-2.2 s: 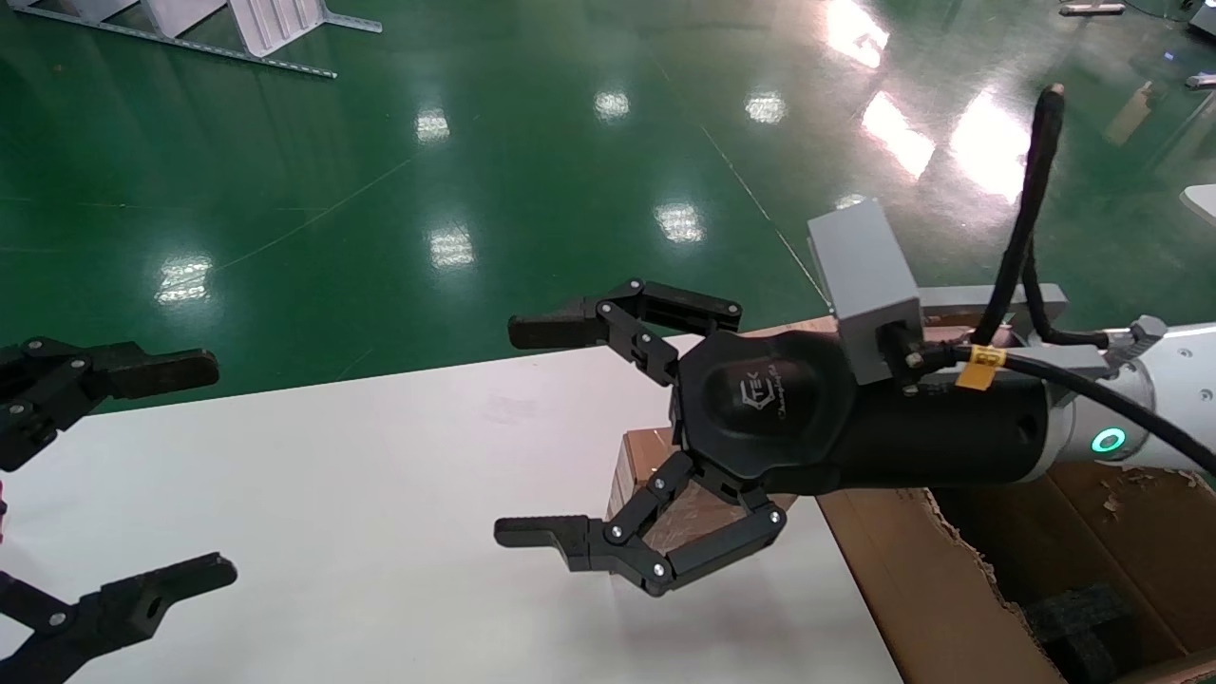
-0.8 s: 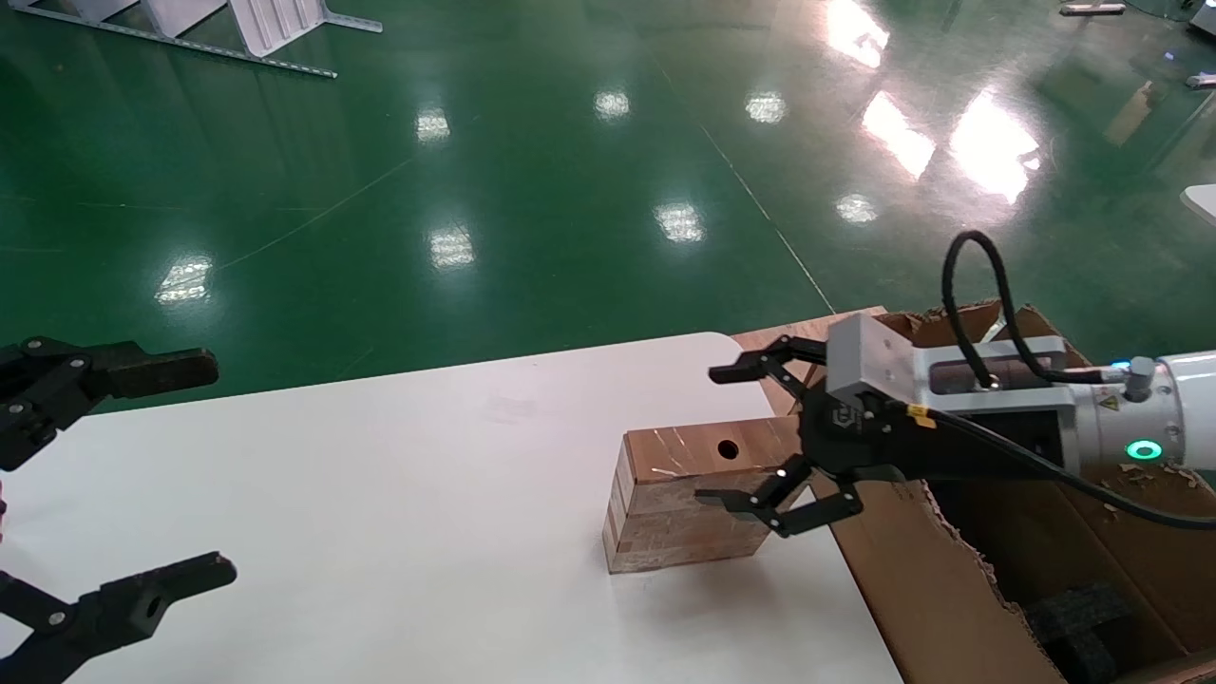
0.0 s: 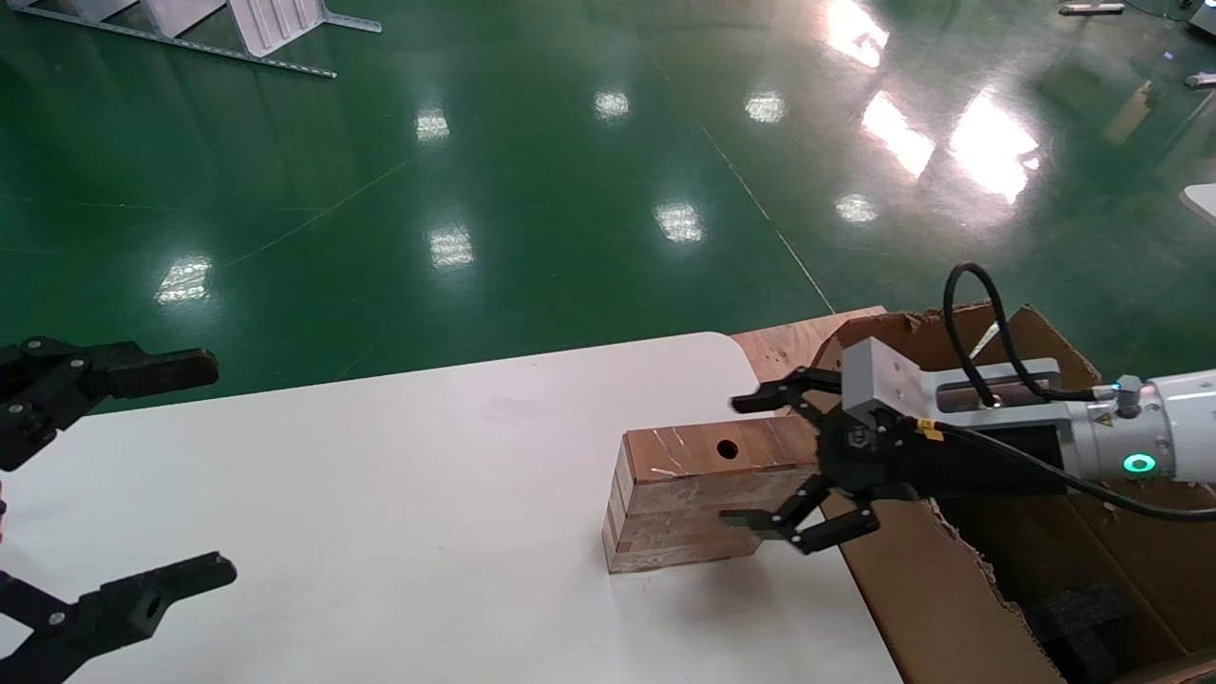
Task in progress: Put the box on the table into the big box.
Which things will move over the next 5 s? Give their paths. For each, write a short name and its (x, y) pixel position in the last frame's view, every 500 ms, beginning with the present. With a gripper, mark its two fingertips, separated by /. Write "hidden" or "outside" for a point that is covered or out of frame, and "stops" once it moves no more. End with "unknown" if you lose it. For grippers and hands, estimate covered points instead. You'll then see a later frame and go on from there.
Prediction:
small brown cardboard box with a round hole: (707, 494) (707, 494) (707, 494) (708, 495) (708, 495) (707, 494) (707, 494) (707, 494) (708, 479) (861, 407) (1052, 321)
robot's left gripper: (97, 561)/(90, 381) (97, 561)/(90, 381) (97, 561)/(90, 380) (97, 561)/(90, 380) (97, 561)/(90, 380) (97, 561)/(90, 380) (97, 561)/(89, 380) (101, 555)/(93, 383) (122, 526)/(114, 398) (140, 480)/(136, 430) (142, 460)/(141, 448)
robot's right gripper: (723, 513)/(729, 423) (718, 505)/(724, 415) (726, 494)/(731, 407) (739, 517)/(740, 431) (740, 511)/(742, 426) (733, 500)/(736, 416) (732, 499)/(734, 416) (730, 496)/(732, 420) (724, 484)/(725, 433) (746, 409)/(750, 374) (1048, 252)/(1068, 224)

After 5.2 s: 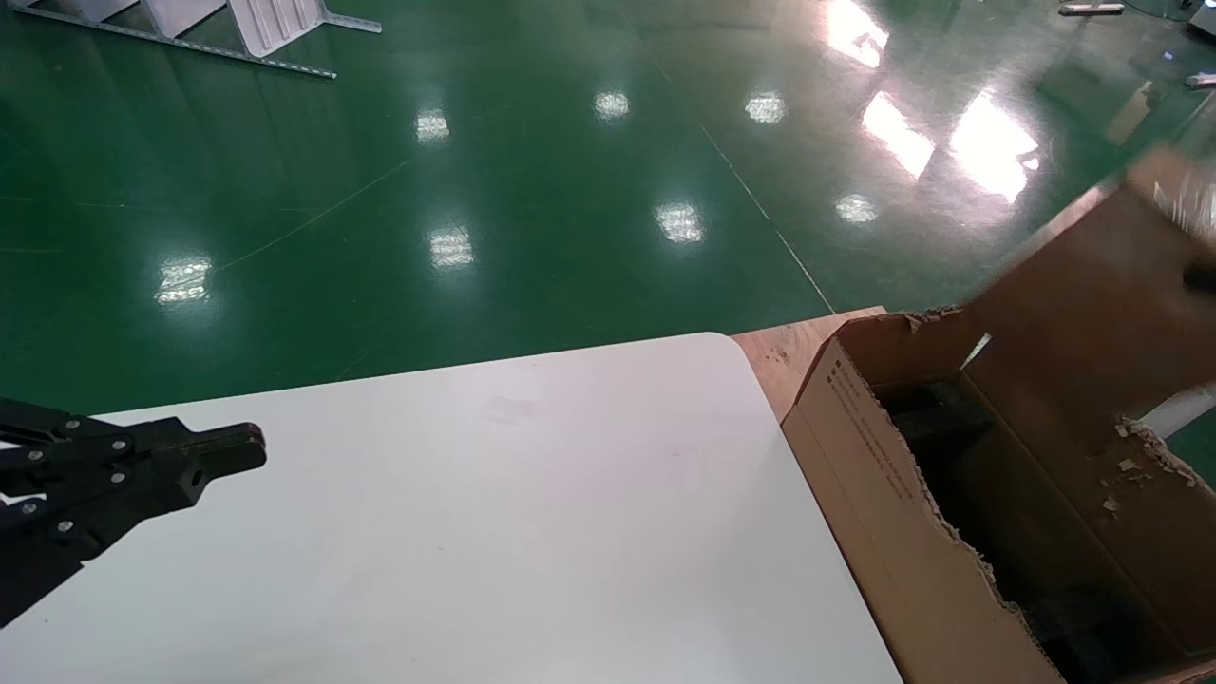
small brown cardboard box with a round hole: (1129, 287) (1113, 371) (1098, 443) (1089, 462) (1080, 479) (1073, 489) (1069, 495) (1053, 502) (1029, 521) (1005, 540) (1005, 540)
robot's left gripper: (142, 458)/(141, 449) (142, 458)/(141, 449) (142, 458)/(141, 449) (142, 458)/(141, 449) (142, 458)/(141, 449) (142, 458)/(141, 449) (142, 458)/(141, 449) (141, 468)/(139, 439) (132, 504)/(126, 411) (109, 545)/(100, 387) (97, 559)/(90, 380)
robot's right gripper: (1135, 284)/(1159, 261) (1135, 377)/(1160, 364) (1133, 412)/(1159, 403) (1128, 436)/(1154, 429) (1115, 464)/(1141, 457) (1102, 489)/(1127, 483) (1099, 500)/(1124, 495) (1098, 508)/(1131, 500) (1088, 498)/(1140, 485) (1049, 410)/(1107, 387) (1003, 307)/(1060, 270)

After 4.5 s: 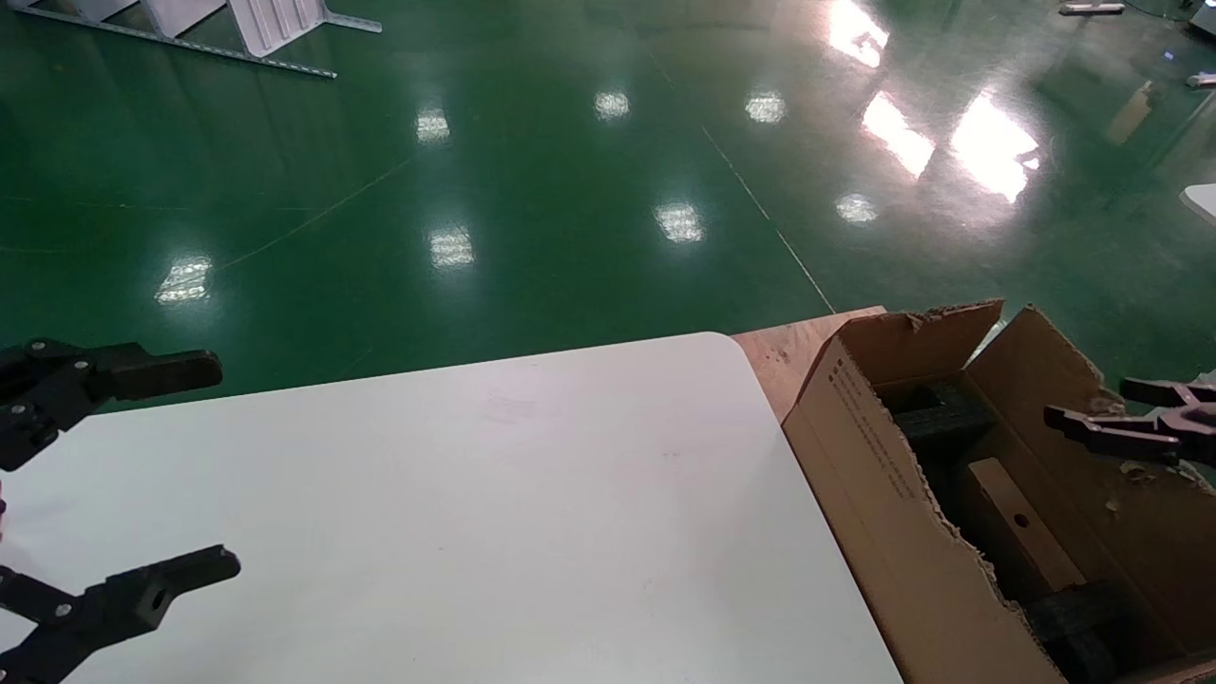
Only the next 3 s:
robot's right gripper: (1049, 410)/(1107, 387) (1003, 307)/(1060, 270) (986, 279)/(1044, 239) (886, 272)/(933, 222) (762, 288)/(799, 222) (640, 348)/(666, 255) (518, 485)/(530, 338)

